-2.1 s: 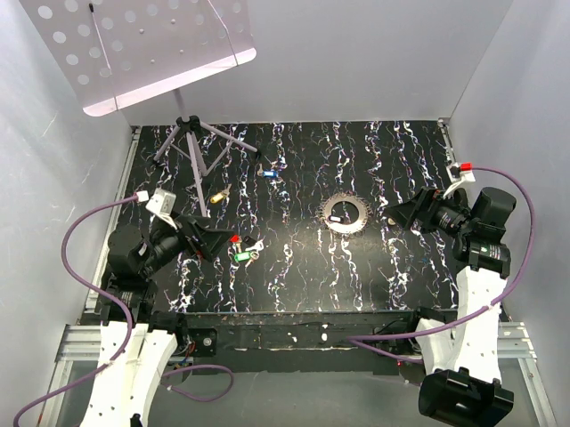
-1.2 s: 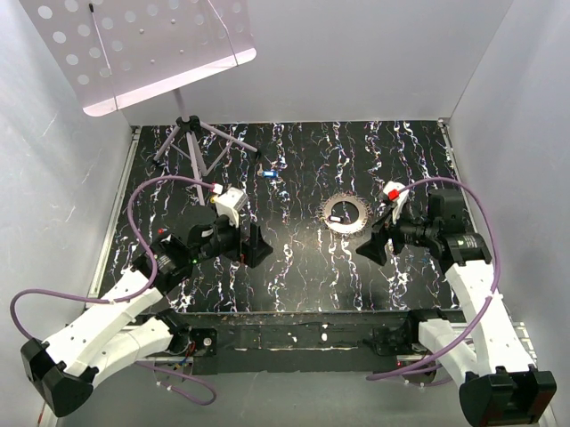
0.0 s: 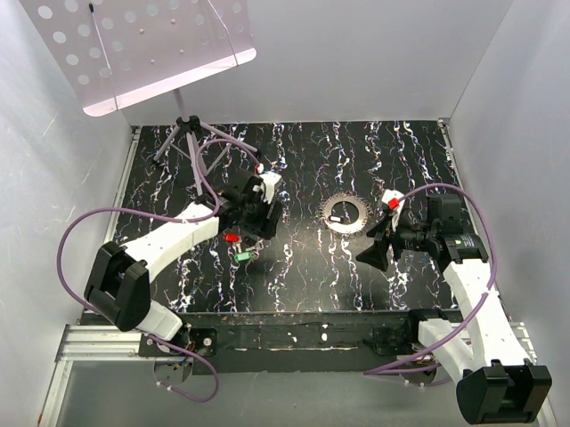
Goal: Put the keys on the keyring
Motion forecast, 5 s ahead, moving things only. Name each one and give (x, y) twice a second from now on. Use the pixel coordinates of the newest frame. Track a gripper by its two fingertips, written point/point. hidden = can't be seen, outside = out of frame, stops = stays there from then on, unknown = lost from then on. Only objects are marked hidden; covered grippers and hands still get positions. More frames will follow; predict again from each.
robot's left gripper: (255, 225)/(273, 233) (253, 233)/(265, 240) (254, 239)/(260, 243) (252, 240)/(259, 245) (253, 242)/(258, 245) (255, 243)/(258, 245) (255, 244)/(259, 246) (254, 242)/(258, 245) (255, 233)/(260, 236) (255, 236)/(260, 240) (256, 237)/(261, 241)
robot's right gripper: (356, 256)/(366, 235) (356, 263)/(363, 241) (356, 265)/(362, 245) stops

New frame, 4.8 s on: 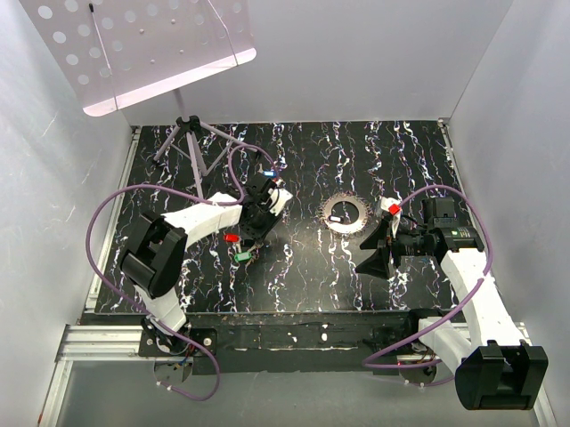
black-tagged key: (253, 244) (253, 244) (253, 246) (254, 246) (268, 252) (325, 259) (344, 262) (347, 262) stops
green-tagged key: (246, 256) (246, 256) (246, 256) (246, 256) (254, 261) (257, 264) stops
robot's left gripper: (256, 236)/(261, 241) (255, 236)/(260, 241) (255, 240)/(259, 244) (257, 242)/(257, 242) (270, 248)/(271, 249) (345, 259)/(346, 260) (357, 257)/(358, 258) (351, 250)/(357, 255) (295, 211)/(317, 227) (257, 221)/(281, 241) (256, 219)/(279, 239)
robot's right gripper: (355, 268)/(359, 247) (355, 268)/(359, 247) (355, 268)/(359, 247) (355, 268)/(359, 247) (355, 267)/(359, 246) (366, 252)/(375, 233) (367, 253)/(375, 233) (368, 254)/(376, 235) (370, 251)/(377, 232) (359, 235)/(362, 221) (357, 213)/(364, 210)

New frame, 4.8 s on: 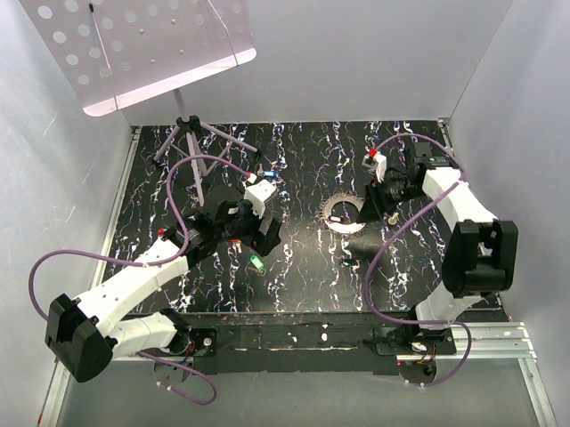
robot's left gripper: (257, 219)/(280, 240) (251, 217)/(276, 236) (249, 215)/(273, 234) (249, 216)/(273, 235) (248, 217)/(272, 236) (248, 217)/(272, 236) (248, 216)/(272, 235) (246, 214)/(271, 233) stops
robot's right gripper: (356, 221)/(361, 216) (360, 206)/(368, 205) (358, 191)/(366, 193) (362, 193)/(370, 198) (361, 193)/(368, 199) (362, 193)/(367, 196) (367, 189)/(367, 189) (353, 178)/(363, 165) (353, 181)/(361, 180) (345, 186)/(353, 185) (348, 187)/(353, 187)

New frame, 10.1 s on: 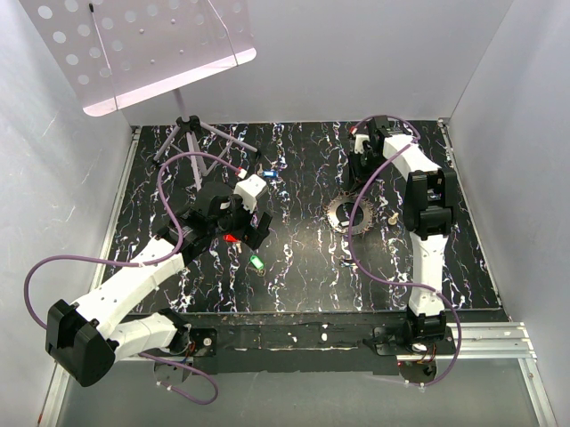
robot's right gripper: (349, 191)/(353, 191) (346, 192)/(350, 192) (346, 192)/(350, 192) (347, 191)/(350, 192) (348, 191)/(351, 191) (353, 186)/(357, 186) (361, 186)/(365, 187) (360, 190)/(363, 191) stops

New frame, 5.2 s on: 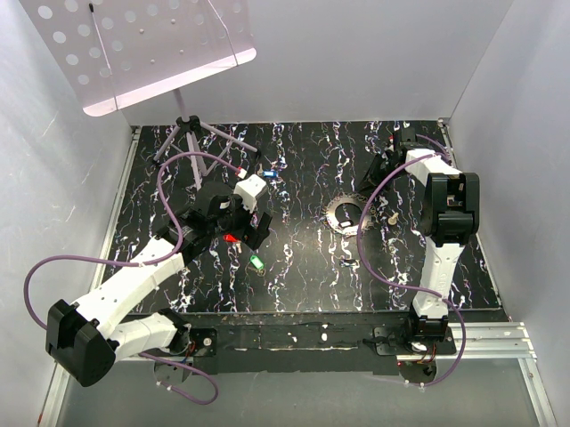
metal keyring disc: (349, 214) (349, 214) (349, 214) (349, 214) (349, 214) (349, 214) (349, 214) (348, 214) (347, 197) (331, 177) (313, 202)
robot's left gripper: (244, 212)/(269, 232) (244, 212)/(269, 232) (244, 212)/(269, 232) (244, 212)/(269, 232) (244, 212)/(269, 232) (244, 212)/(269, 232) (244, 212)/(269, 232) (244, 212)/(269, 232) (246, 212)/(270, 233) (261, 203)/(280, 231) (274, 198)/(283, 217)
robot's right gripper: (357, 190)/(359, 192) (356, 190)/(358, 192) (356, 191)/(358, 192) (355, 191)/(356, 192) (354, 193)/(356, 194) (355, 192)/(356, 193) (356, 192)/(356, 192) (354, 191)/(354, 191) (352, 177)/(352, 177) (342, 161)/(342, 161) (319, 181)/(319, 181)

